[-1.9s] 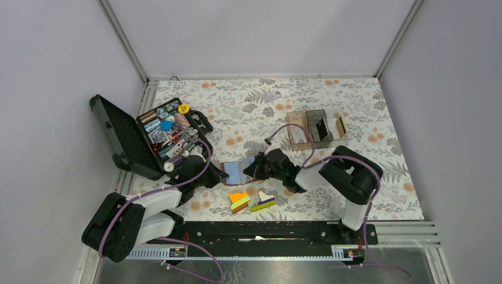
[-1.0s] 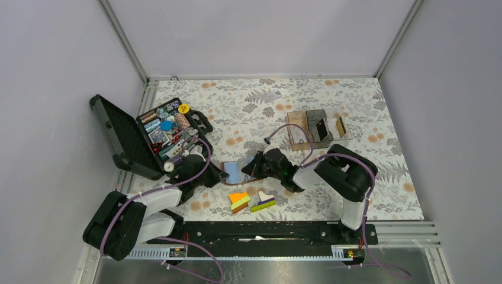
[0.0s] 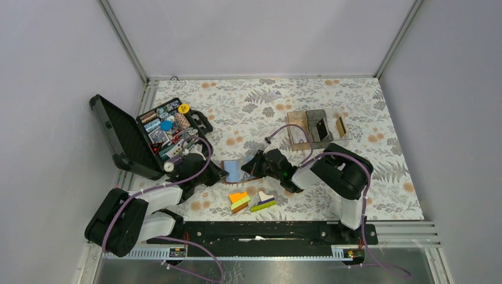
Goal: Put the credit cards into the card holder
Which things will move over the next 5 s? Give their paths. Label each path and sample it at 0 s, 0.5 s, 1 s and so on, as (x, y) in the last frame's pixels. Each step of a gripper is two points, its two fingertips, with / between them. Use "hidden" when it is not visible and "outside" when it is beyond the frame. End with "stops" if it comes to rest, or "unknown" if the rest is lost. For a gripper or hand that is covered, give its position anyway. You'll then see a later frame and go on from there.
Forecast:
silver credit card: (244, 169) (244, 170) (243, 171) (242, 172) (241, 172) (239, 173) (238, 173) (236, 173) (234, 174) (232, 174) (230, 174)
robot's right gripper: (242, 167)/(242, 167) (242, 168)/(242, 168) (240, 167)/(243, 168) (240, 166)/(248, 165) (244, 166)/(250, 165) (242, 166)/(245, 166) (239, 168)/(247, 167) (242, 169)/(249, 168) (237, 172)/(243, 171) (233, 173)/(239, 173) (233, 173)/(237, 173)

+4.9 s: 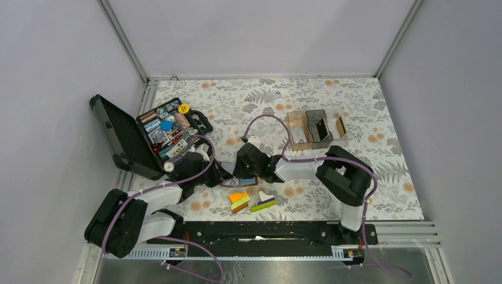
robot's right gripper: (233, 173)/(237, 173) (231, 173)/(234, 173) (241, 160)/(252, 159) (283, 142)/(300, 141) (313, 127)/(329, 127) (320, 127)/(335, 125) (326, 126)/(340, 123) (327, 126)/(339, 124) (327, 125)/(339, 123) (328, 125)/(331, 125) (328, 125)/(329, 125)

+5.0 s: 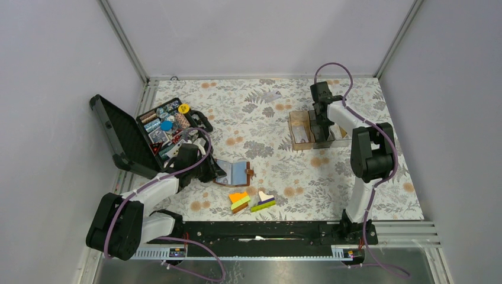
black credit card: (324, 129) (325, 128) (325, 122) (310, 119) (268, 139) (251, 144) (235, 149) (216, 154) (202, 158) (211, 165) (223, 170)
robot's left gripper: (222, 175)/(225, 173) (222, 175)/(226, 174) (220, 176)/(227, 173) (212, 175)/(228, 168) (213, 162)/(227, 157) (233, 161)/(238, 159) (236, 159)/(236, 159) (213, 151)/(213, 151) (198, 159)/(198, 159) (207, 166)/(207, 165) (223, 172)/(223, 171)
robot's right gripper: (328, 125)/(329, 125) (328, 121)/(328, 121) (327, 112)/(327, 112) (312, 116)/(312, 116) (270, 136)/(270, 136) (250, 148)/(250, 148) (239, 154)/(240, 154) (242, 163)/(255, 163) (232, 175)/(245, 174) (239, 173)/(240, 173) (248, 171)/(248, 171)

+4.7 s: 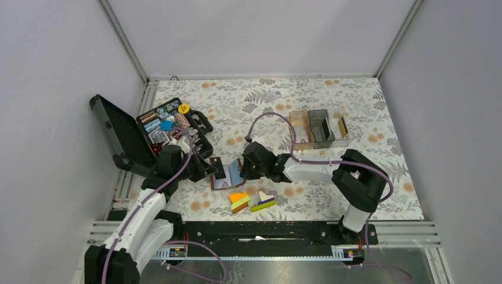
black credit card: (218, 168) (226, 171) stops
robot's left gripper: (216, 169)/(216, 169) (225, 173)/(225, 173) (227, 175)/(227, 175) stops

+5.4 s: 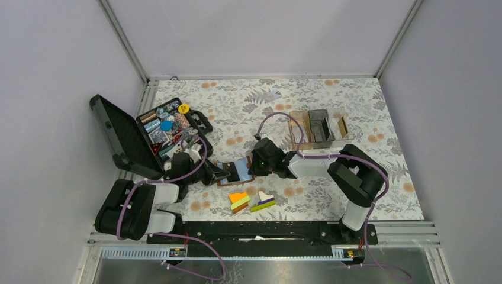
robot's left gripper: (229, 173)/(229, 173) (230, 173)/(230, 173) (228, 174)/(228, 174) (228, 174)/(228, 174) (229, 174)/(229, 174) (230, 174)/(230, 174) (232, 172)/(232, 172) (233, 173)/(235, 171) (226, 170)/(233, 166) (234, 171)/(237, 169) (235, 172)/(240, 170)

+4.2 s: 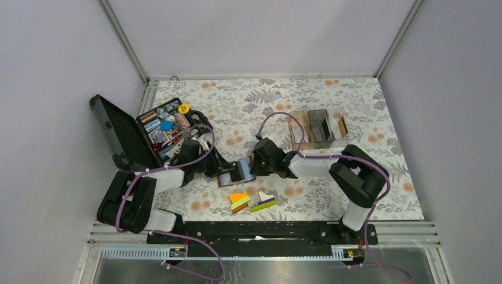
black credit card: (235, 171) (238, 171) (241, 170) (242, 170) stops
robot's left gripper: (229, 170)/(233, 168) (237, 172)/(241, 170) (235, 172)/(239, 170) (235, 172)/(238, 171) (238, 173)/(241, 172) (241, 174)/(244, 173) (240, 174)/(248, 172) (220, 165)/(236, 160) (185, 154)/(206, 148) (172, 154)/(195, 148) (171, 154)/(194, 148)
robot's right gripper: (252, 172)/(252, 172) (253, 172)/(253, 172) (255, 171)/(259, 171) (255, 174)/(255, 174) (255, 174)/(255, 174) (256, 176)/(256, 176) (257, 175)/(259, 175) (272, 163)/(285, 161) (298, 146)/(316, 147) (328, 126)/(344, 130) (326, 124)/(342, 125)

